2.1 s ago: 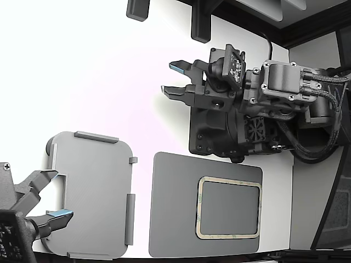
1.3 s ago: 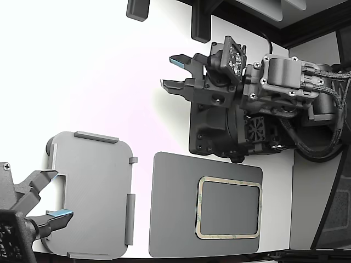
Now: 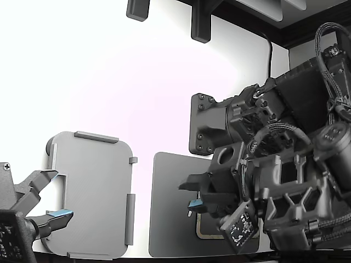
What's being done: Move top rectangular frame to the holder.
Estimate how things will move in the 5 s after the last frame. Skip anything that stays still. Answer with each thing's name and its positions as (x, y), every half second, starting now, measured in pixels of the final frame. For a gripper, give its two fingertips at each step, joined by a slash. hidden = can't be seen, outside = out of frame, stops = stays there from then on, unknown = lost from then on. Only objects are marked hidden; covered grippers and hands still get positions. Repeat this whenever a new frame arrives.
rectangular frame with tan adhesive backing: (229, 208) (229, 208) (229, 208) (229, 208) (229, 208) (229, 208) (229, 208) (231, 209) (227, 220) (212, 240) (169, 241)
right gripper: (179, 188)/(188, 208) (189, 212)/(201, 225) (198, 218)/(209, 227) (198, 222)/(209, 228) (192, 219)/(203, 224) (192, 216)/(201, 220) (194, 215)/(199, 218) (197, 216)/(201, 218) (195, 216)/(198, 219) (180, 212)/(183, 217) (154, 188)/(154, 195)

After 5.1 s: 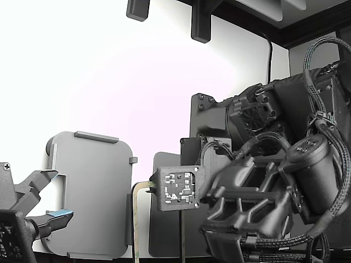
rectangular frame with tan adhesive backing: (159, 240) (124, 207) (104, 198) (97, 198) (98, 197) (96, 196) (95, 196) (95, 196) (95, 196) (93, 196) (91, 195)
right gripper: (149, 182)/(148, 189) (117, 146)/(116, 152) (97, 137)/(95, 143) (88, 137)/(87, 143) (89, 137)/(87, 143) (87, 136)/(86, 142) (87, 136)/(86, 142) (86, 136)/(85, 142) (86, 136)/(85, 143) (83, 135)/(86, 144) (87, 118)/(95, 130)

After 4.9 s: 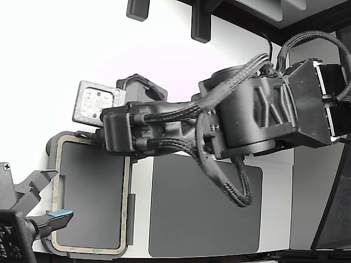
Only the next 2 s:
right gripper: (75, 133)/(88, 141) (134, 60)/(122, 86) (167, 52)/(158, 77) (172, 63)/(164, 87) (169, 65)/(162, 89)

